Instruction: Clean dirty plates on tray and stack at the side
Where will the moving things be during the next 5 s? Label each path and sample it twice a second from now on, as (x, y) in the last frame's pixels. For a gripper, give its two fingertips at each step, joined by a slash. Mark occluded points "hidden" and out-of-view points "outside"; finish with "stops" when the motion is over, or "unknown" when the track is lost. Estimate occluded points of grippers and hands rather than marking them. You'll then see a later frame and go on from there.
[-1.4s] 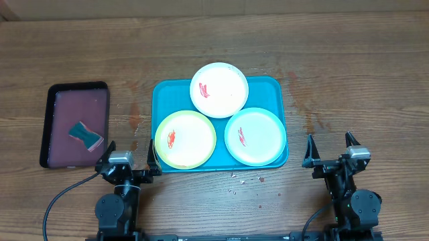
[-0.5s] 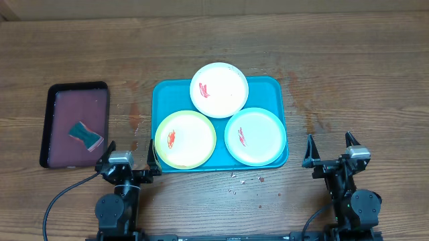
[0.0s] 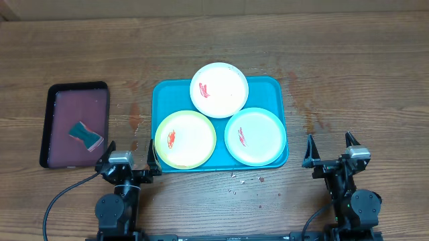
robot's left gripper: (115, 142)/(151, 140) (115, 142)/(151, 140) (115, 142)/(151, 140) (115, 142)/(151, 140) (140, 142)/(167, 143) (130, 128)/(159, 143) (108, 102)/(148, 96) (56, 135)/(80, 103) (67, 148)/(86, 121) (84, 146)/(101, 124) (82, 150)/(94, 133)

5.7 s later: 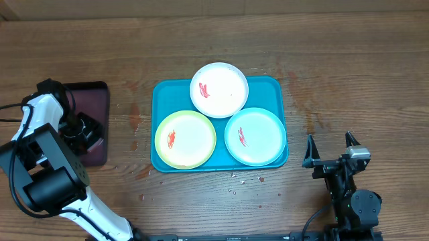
robot's left gripper: (87, 151)/(98, 138) (78, 152)/(97, 130) (71, 137)/(87, 119) (69, 146)/(90, 124) (91, 144)/(91, 144) (73, 146)/(91, 127) (69, 150)/(90, 128) (65, 147)/(83, 128) (67, 151)/(88, 128) (89, 148)/(98, 137) (71, 152)/(92, 129)

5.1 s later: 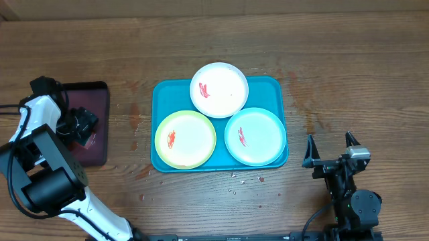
green and pink sponge: (80, 137) (80, 137) (56, 115) (62, 96) (79, 112) (92, 132) (90, 137) (78, 121) (65, 112) (70, 129) (62, 111)
robot's left gripper: (70, 151)/(92, 128) (77, 146)/(88, 134) (60, 127)/(60, 126) (58, 84)/(59, 84) (96, 128)/(96, 128) (76, 137)/(92, 124) (84, 134)/(91, 128) (71, 122)/(71, 122) (59, 104)/(59, 104) (52, 115)/(52, 115) (67, 142)/(67, 141)

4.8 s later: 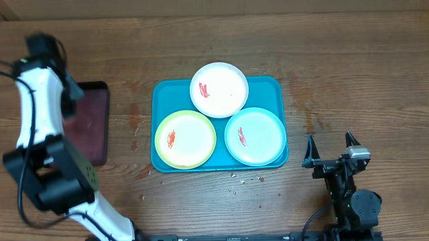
green and pink sponge: (68, 115) (52, 106) (139, 118) (171, 130) (190, 142) stops
robot's left gripper: (64, 113)/(64, 113) (48, 96)/(48, 96) (135, 107)/(135, 107) (191, 135)/(191, 135) stops
robot's right gripper: (310, 136)/(346, 133) (310, 135)/(346, 133) (310, 135)/(346, 133) (310, 136)/(346, 133) (310, 136)/(346, 133) (320, 158)/(353, 132) (311, 130)/(347, 115) (261, 105)/(274, 106) (217, 123)/(231, 122) (203, 124)/(216, 121) (207, 125)/(219, 123)

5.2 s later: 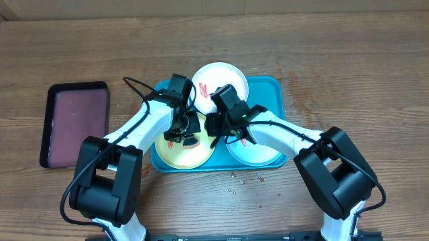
green and pink sponge: (190, 141) (190, 142) (185, 144) (185, 141) (190, 133) (177, 137) (160, 143) (169, 131) (154, 123) (125, 123) (91, 132)
yellow plate: (185, 139) (185, 139) (183, 138) (183, 137) (183, 137) (183, 137) (182, 138) (186, 135) (185, 136) (188, 122) (193, 89)
robot's left gripper: (190, 134)/(190, 134) (186, 136)/(192, 134) (187, 137)/(187, 137) (165, 144)/(165, 144) (190, 123)/(190, 123) (182, 131)/(182, 131) (155, 139)/(155, 139) (180, 129)/(180, 129) (151, 136)/(151, 136) (119, 110)/(119, 110) (77, 129)/(77, 128)
robot's right gripper: (207, 126)/(217, 125) (208, 127)/(216, 127) (211, 127)/(214, 127) (212, 129)/(212, 129) (213, 129)/(213, 129) (214, 130)/(214, 130) (211, 129)/(211, 129) (216, 126)/(217, 126) (212, 127)/(212, 127) (219, 118)/(219, 118) (222, 73)/(222, 73)

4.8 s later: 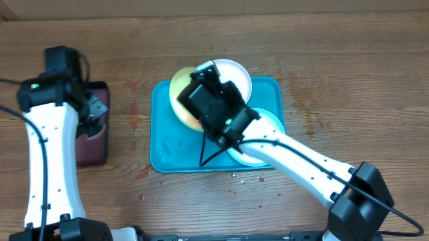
green and pink sponge: (95, 131) (85, 135) (85, 135) (86, 135) (86, 135) (87, 134) (87, 134) (87, 134) (88, 133) (95, 130) (129, 118)
yellow plate: (192, 99) (195, 74) (206, 83) (247, 90) (316, 79) (323, 87) (328, 92) stops
white plate: (223, 86) (223, 86) (223, 86) (223, 86) (223, 86) (223, 86) (222, 87) (188, 104) (183, 108) (182, 112) (179, 124)
robot's left gripper: (87, 123)/(88, 123) (78, 129)/(78, 129) (78, 130)/(78, 130) (78, 130)/(78, 130) (78, 129)/(78, 129) (79, 128)/(79, 128) (80, 128)/(80, 128) (80, 128)/(80, 127) (80, 128)/(80, 127) (80, 126)/(80, 126) (126, 110)/(127, 110)
robot's right gripper: (224, 87)/(224, 87) (209, 69)/(209, 69) (230, 86)/(230, 86) (286, 75)/(286, 75) (356, 97)/(358, 98) (288, 75)/(301, 79) (231, 87)/(247, 84) (201, 113)/(217, 107) (209, 109)/(221, 110) (210, 117)/(215, 118) (209, 118)/(209, 118)

